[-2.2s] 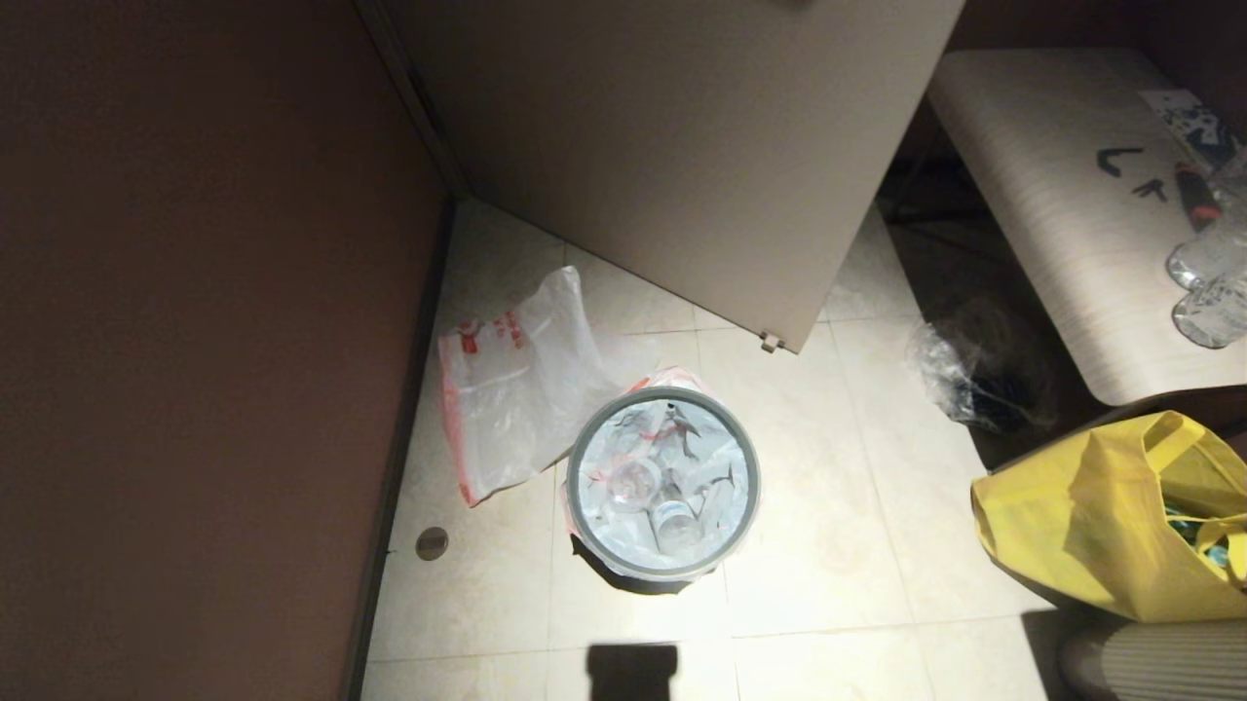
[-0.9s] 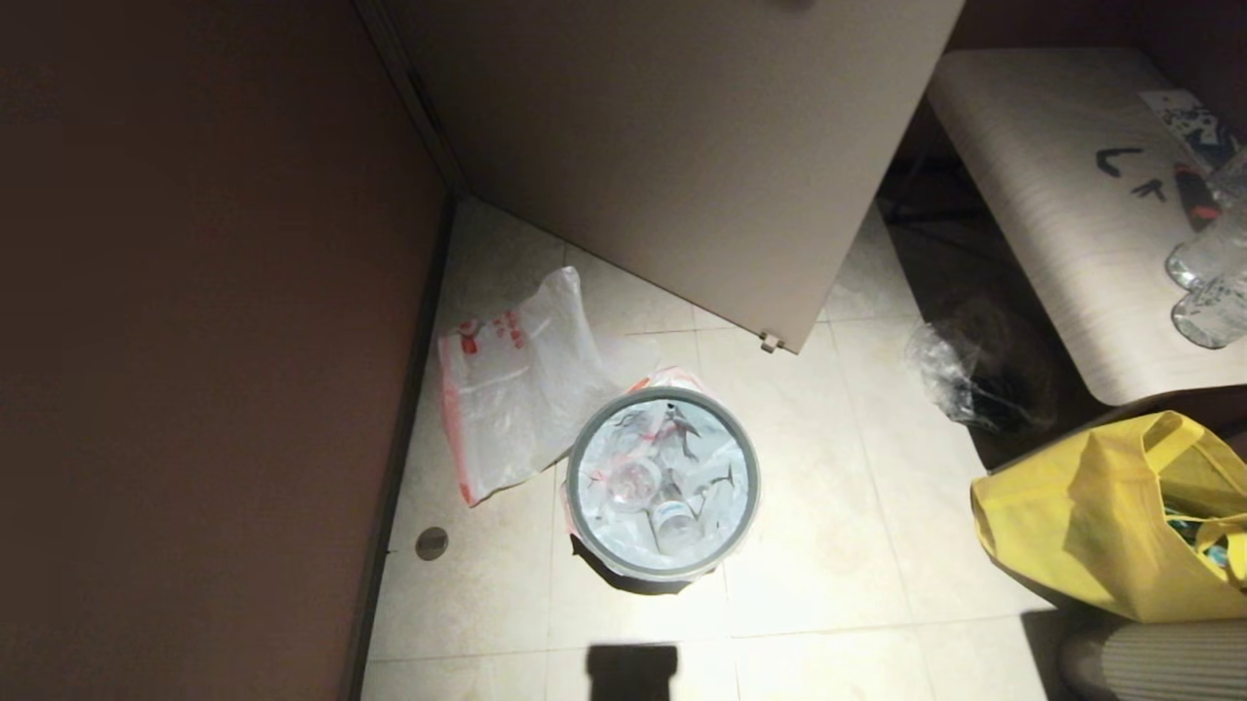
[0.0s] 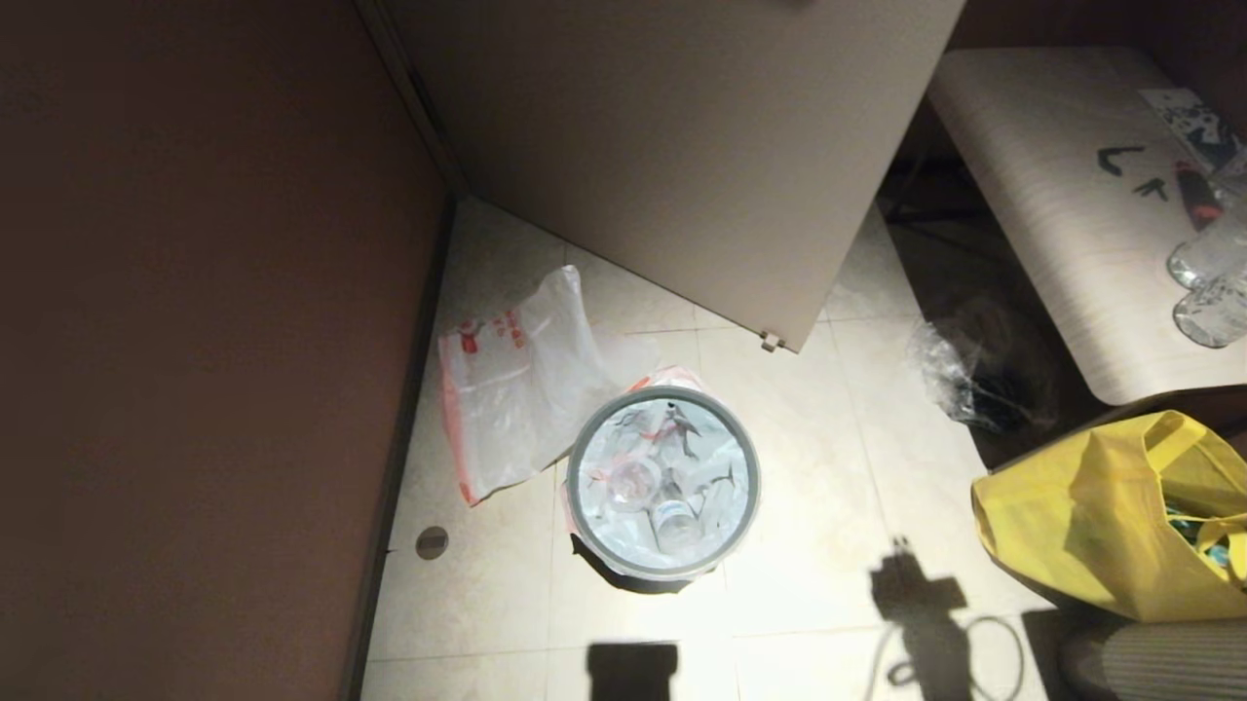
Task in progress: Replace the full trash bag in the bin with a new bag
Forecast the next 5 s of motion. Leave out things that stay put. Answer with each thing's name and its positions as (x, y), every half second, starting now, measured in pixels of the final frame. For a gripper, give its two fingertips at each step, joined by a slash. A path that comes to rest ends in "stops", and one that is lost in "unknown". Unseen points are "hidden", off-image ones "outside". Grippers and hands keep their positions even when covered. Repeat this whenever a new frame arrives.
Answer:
gray bin rim ring: (664, 483) (664, 483) (664, 483) (664, 483) (660, 485) (653, 489) (661, 487) (691, 481) (758, 457) (843, 423) (883, 407)
robot's right gripper: outside (993, 321)/(996, 321) (833, 446)/(853, 441) (759, 481)/(814, 466) (728, 467)/(778, 454) (746, 457)/(748, 457) (755, 456)/(757, 456) (768, 440)/(770, 440) (891, 396)/(893, 396) (978, 414)/(980, 414) (945, 446)/(947, 446)

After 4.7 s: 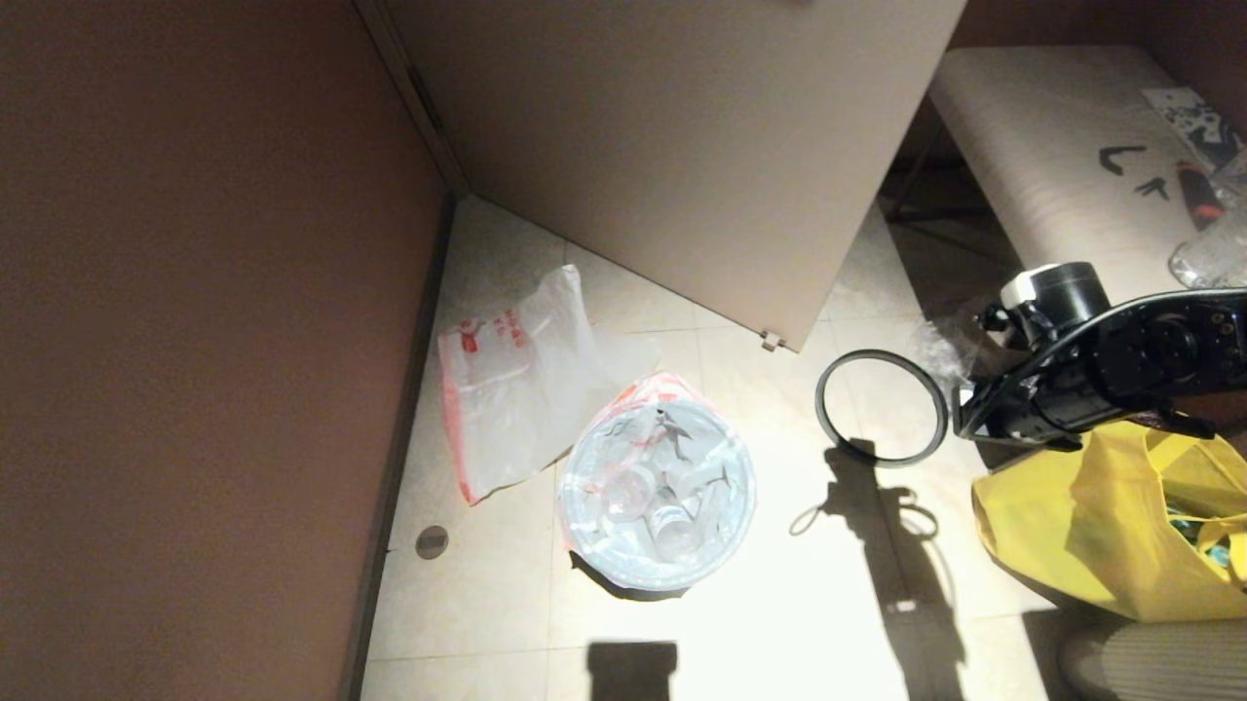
robot's right gripper: (966, 429)/(967, 430) (912, 455)/(914, 455) (854, 468)/(856, 468) (787, 436)/(789, 436) (712, 380)/(713, 380) (679, 370)/(688, 366) (656, 394)/(695, 369) (674, 394)/(728, 370) (710, 442)/(776, 426) (721, 468)/(767, 455) (733, 475)/(738, 474)

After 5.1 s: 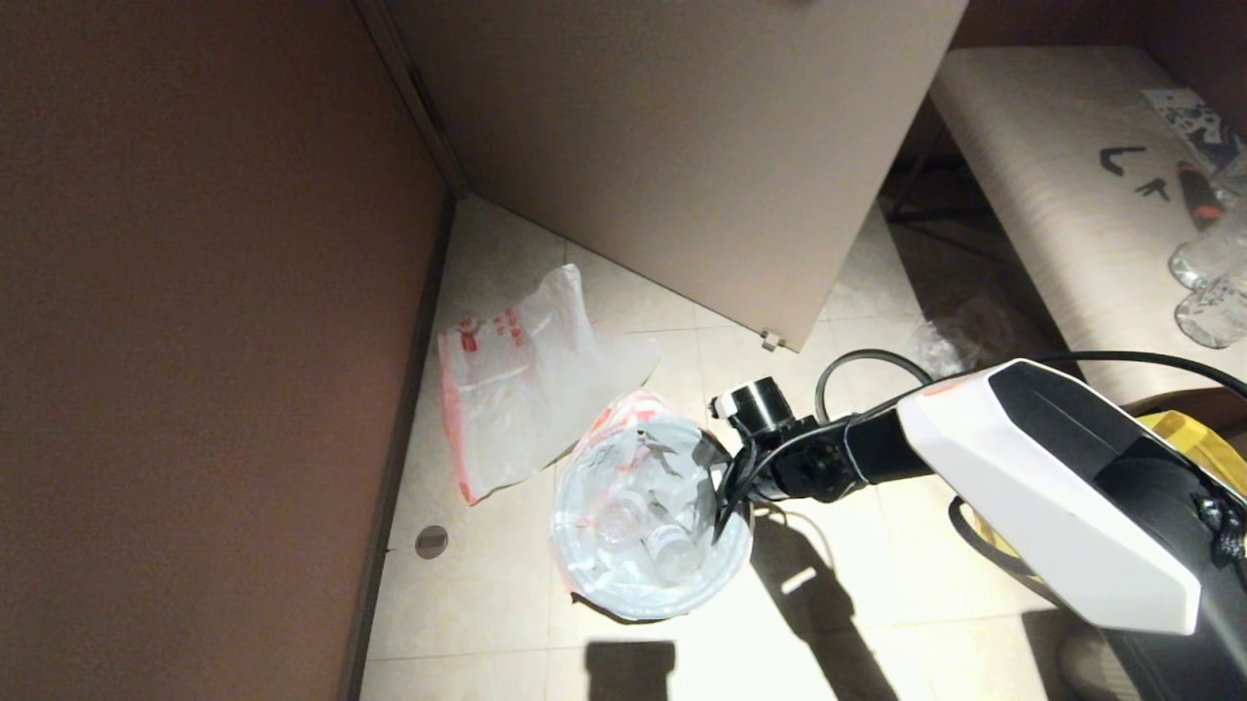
full white and red trash bag: (649, 510) (645, 497) (638, 478) (637, 491) stops
round black trash bin: (651, 516) (647, 507) (638, 484) (633, 496) stops
robot's right gripper: (731, 476)/(736, 475) (729, 488)/(735, 489) (710, 501)/(715, 504) (698, 530)/(716, 542) (687, 531)/(743, 561) (690, 472)/(761, 478) (693, 432)/(759, 419) (688, 402)/(752, 393) (699, 403)/(760, 395) (700, 411)/(747, 404) (705, 415)/(706, 415)

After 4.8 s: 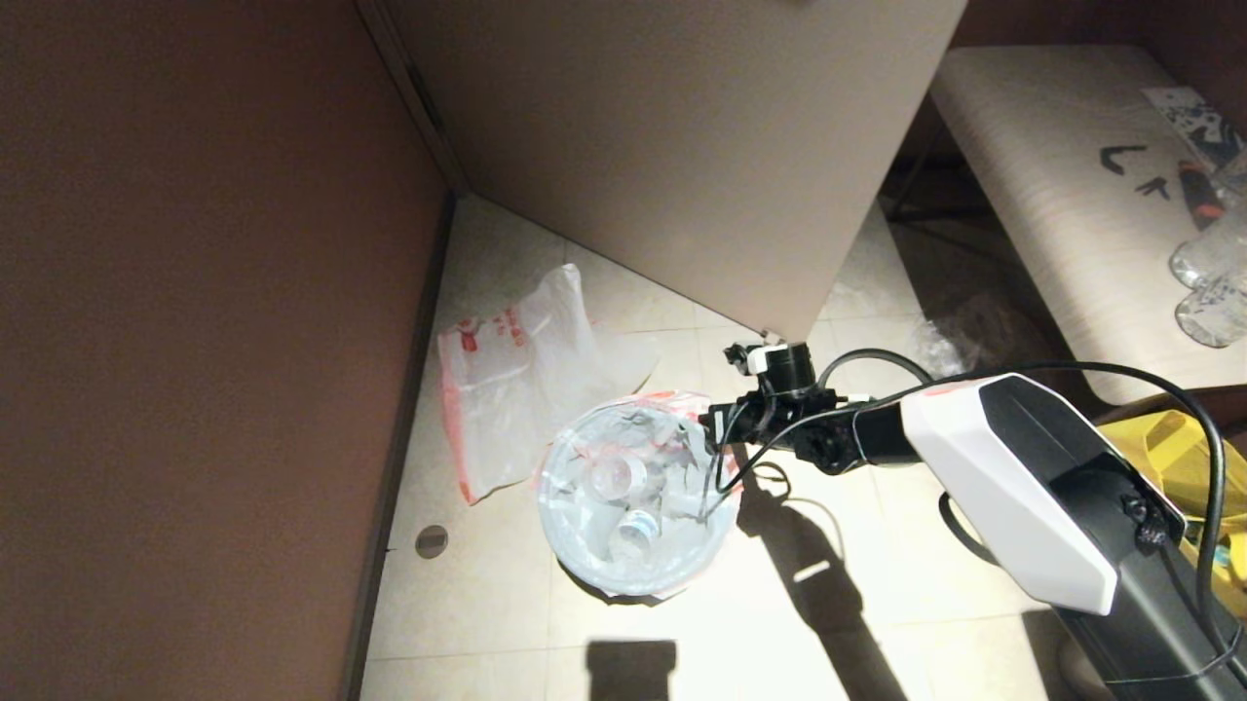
full white and red trash bag: (639, 495) (638, 493) (637, 494) (634, 498) (618, 493) (602, 489) (606, 489) (623, 495) (627, 500) stops
robot's right gripper: (704, 412)/(726, 410) (699, 422)/(700, 422) (690, 417)/(691, 418) (677, 464)/(678, 464) (653, 442)/(653, 443) (607, 386)/(607, 387) (602, 320)/(603, 322) (637, 198)/(637, 201) (667, 348)/(696, 370) (683, 375)/(734, 390) (709, 382)/(763, 397)

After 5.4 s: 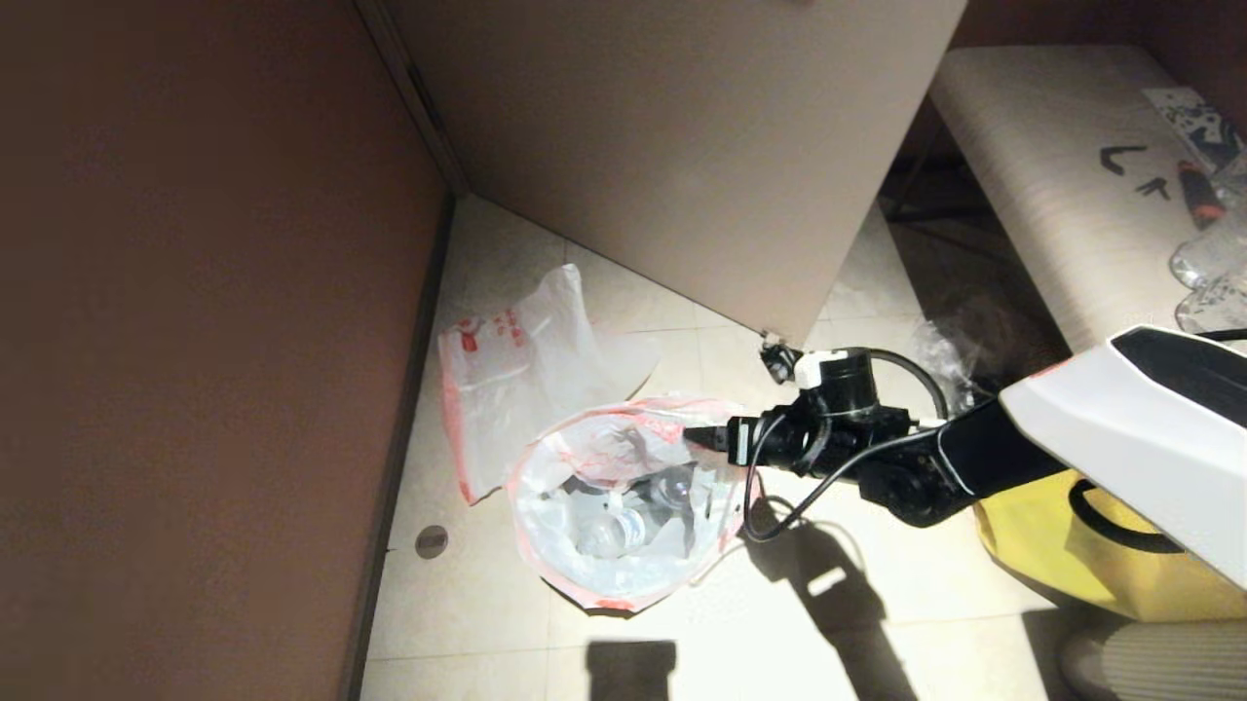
full white and red trash bag: (631, 502) (625, 505) (618, 497) (613, 410) (742, 338) (843, 297) (848, 349) (873, 356) (895, 397) (916, 483) (890, 535)
robot's right gripper: (686, 428)/(746, 430) (690, 458)/(707, 456) (662, 463)/(663, 464) (674, 338)/(675, 339) (834, 188)/(835, 190) (890, 253)/(891, 254) (920, 309)/(921, 310) (936, 341)/(937, 342) (986, 390)/(988, 390) (1014, 483)/(1016, 483) (1000, 591)/(1024, 593)

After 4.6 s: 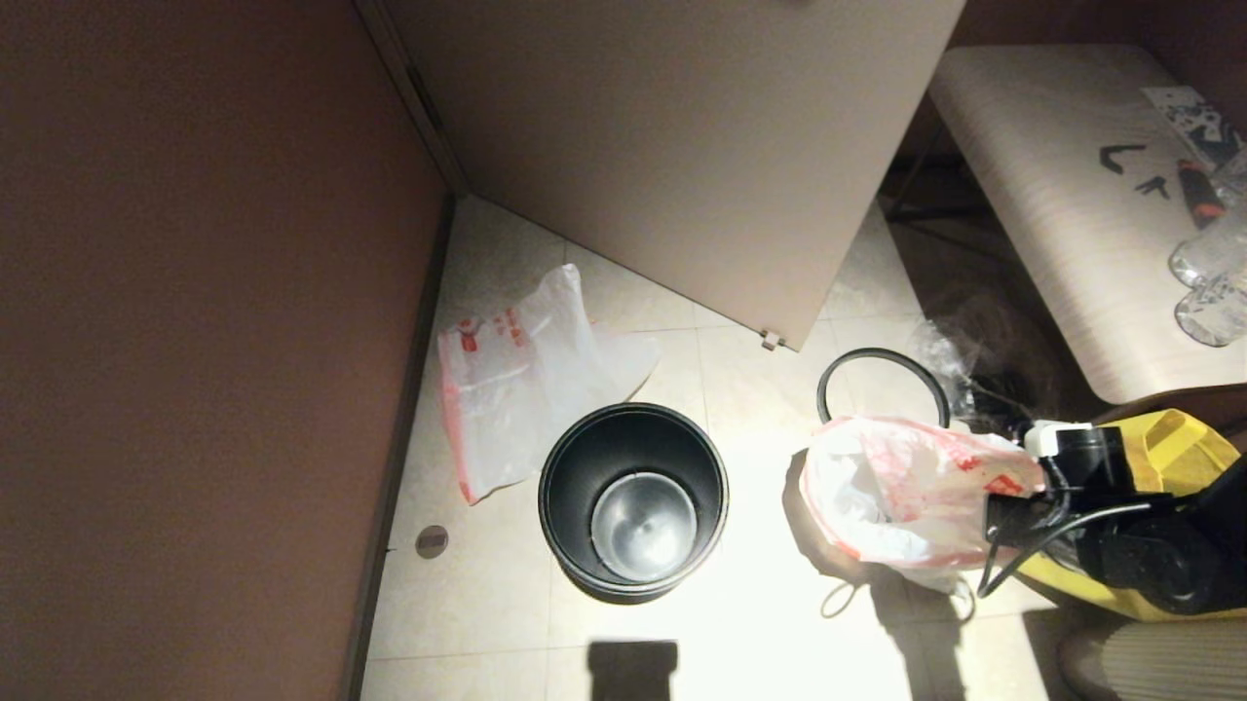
full white and red trash bag: (920, 500) (883, 543) (847, 586) stops
robot's right gripper: (1012, 510)/(1014, 510) (992, 595)/(1029, 599) (960, 592)/(1046, 597) (958, 563)/(1019, 559) (1028, 490)/(1030, 490) (1153, 551)/(1156, 550) outside outside outside outside outside

